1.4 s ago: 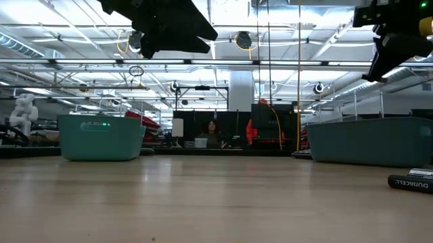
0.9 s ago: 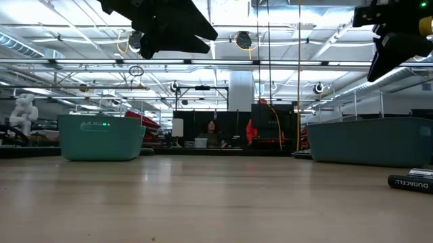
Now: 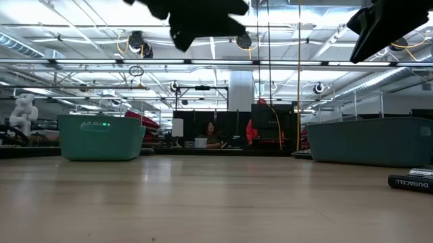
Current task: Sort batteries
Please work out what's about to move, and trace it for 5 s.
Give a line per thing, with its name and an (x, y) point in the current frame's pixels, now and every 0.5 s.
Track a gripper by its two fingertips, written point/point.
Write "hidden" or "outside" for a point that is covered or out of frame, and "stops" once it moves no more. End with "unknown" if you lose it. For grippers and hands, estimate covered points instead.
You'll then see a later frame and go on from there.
black and copper Duracell battery: (421, 184) (421, 184) (421, 184) (421, 184) (421, 184) (421, 184) (421, 184) (420, 184) (419, 185) (416, 185) (411, 185)
robot's left gripper: (246, 33)/(248, 12) (270, 44)/(276, 32) (256, 54)/(263, 48) (249, 38)/(256, 31) (251, 36)/(256, 33) (243, 42)/(243, 47) (223, 43)/(223, 49) (219, 45)/(219, 49) (219, 46)/(219, 49) (214, 54)/(214, 57) (201, 61)/(200, 62)
robot's right gripper: (356, 60)/(353, 61) (385, 75)/(379, 77) (416, 82)/(404, 87) (427, 121)/(408, 126) (414, 112)/(412, 128) (413, 147)/(419, 154) (416, 161)/(422, 158) (411, 173)/(418, 168) (411, 185)/(416, 178) (409, 180)/(409, 179) (394, 177)/(394, 177)

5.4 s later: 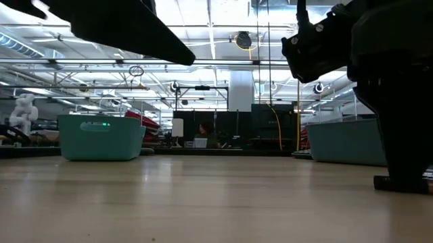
black and copper Duracell battery: (410, 185) (413, 186) (417, 183) (400, 151) (379, 110) (360, 74) (376, 97) hidden hidden hidden hidden
robot's left gripper: (195, 61)/(193, 59) (186, 56)/(181, 51) (184, 59)/(179, 56) (184, 60)/(178, 57) (188, 55)/(184, 51) (202, 59)/(206, 59) (236, 72)/(246, 70) (246, 73)/(256, 69) (260, 51)/(268, 45) (294, 58)/(303, 50) (370, 86)/(383, 79)
robot's right gripper: (405, 184)/(403, 181) (412, 195)/(412, 195) (415, 182)/(415, 182) (395, 169)/(395, 169) (346, 76)/(346, 76) (356, 75)/(356, 75) (371, 98)/(372, 97) (358, 99)/(359, 95) (357, 79)/(356, 79) (375, 72)/(373, 74) (384, 71)/(380, 73)

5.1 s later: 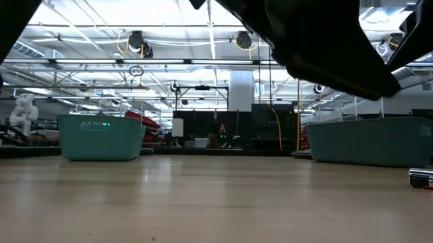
green plastic basket: (101, 138) (101, 138) (101, 138) (101, 138) (101, 138) (101, 138) (102, 138) (104, 137) (132, 136) (140, 136) (140, 136)
robot's left gripper: (382, 95)/(397, 91) outside (327, 119)/(336, 127) (202, 116)/(204, 125) (141, 95)/(146, 98) (118, 117)/(122, 120) (118, 122)/(122, 123) (130, 143)/(136, 140) (173, 130)/(181, 123) (184, 125)/(193, 115) (167, 138)/(174, 132)
robot's right gripper: (391, 66)/(387, 69) (392, 46)/(388, 53) (392, 46)/(388, 53) (402, 40)/(395, 48) (406, 37)/(396, 45) (423, 33)/(408, 42) outside/(421, 37) outside/(427, 32) stops

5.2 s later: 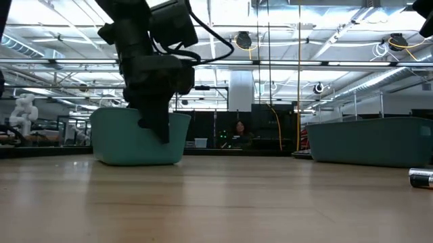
green plastic basket: (140, 136) (144, 136) (149, 137) (168, 138) (184, 138) stops
robot's left gripper: (162, 149)/(167, 144) (176, 138)/(176, 133) (175, 137)/(166, 136) (201, 122)/(185, 130) (213, 109)/(201, 116) (232, 71)/(232, 61) (310, 93)/(319, 81) (413, 120)/outside outside outside outside
robot's right gripper: outside/(426, 33) outside/(425, 33) outside/(426, 34) outside/(422, 36) (427, 26)/(415, 38) (431, 28)/(418, 42) outside/(427, 44) outside/(428, 51) outside/(428, 51) (430, 45)/(423, 53) (430, 44)/(422, 52)

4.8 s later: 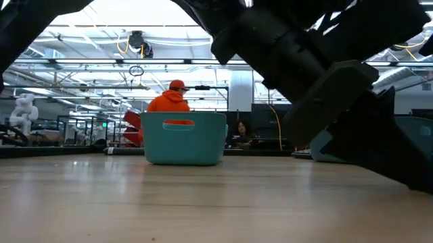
silver Energizer battery: hidden hidden hidden hidden (432, 182) (432, 182) (432, 182) (428, 181) (420, 178) (413, 176) (407, 175)
silver Energizer battery: hidden hidden hidden hidden (430, 175) hidden hidden hidden (420, 173) (413, 171) (409, 170)
robot's left gripper: outside outside outside (416, 177)/outside (407, 171)/(424, 183) outside outside (418, 186)/(427, 197) (403, 188)/(409, 197) (404, 170)/(415, 177) (381, 174)/(395, 183)
robot's right gripper: (430, 45)/(423, 53) (429, 44)/(422, 52) (399, 55)/(397, 60) (391, 56)/(389, 60) (393, 55)/(390, 59) stops

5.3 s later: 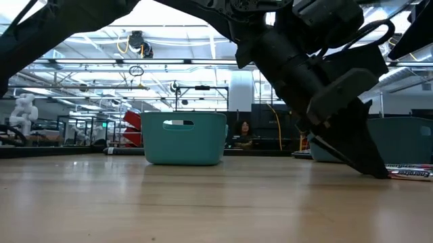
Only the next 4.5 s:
silver Energizer battery: (405, 175) (405, 175) (405, 175) (405, 175) (405, 175) (405, 175) (401, 175) (383, 173) (365, 171) (308, 139)
robot's left gripper: (362, 180)/(375, 185) (342, 173)/(351, 177) (362, 170)/(377, 178) (412, 139)/outside (413, 165)/outside (401, 164)/(419, 174) (395, 181)/(411, 194) (395, 195)/(396, 197) (357, 176)/(358, 177) (303, 144)/(303, 145)
robot's right gripper: (394, 52)/(390, 57) (400, 50)/(394, 55) (400, 50)/(394, 55) (401, 48)/(395, 54) (401, 48)/(395, 54) (401, 48)/(395, 54) (400, 48)/(395, 54) (400, 49)/(395, 55) (402, 46)/(397, 52) outside

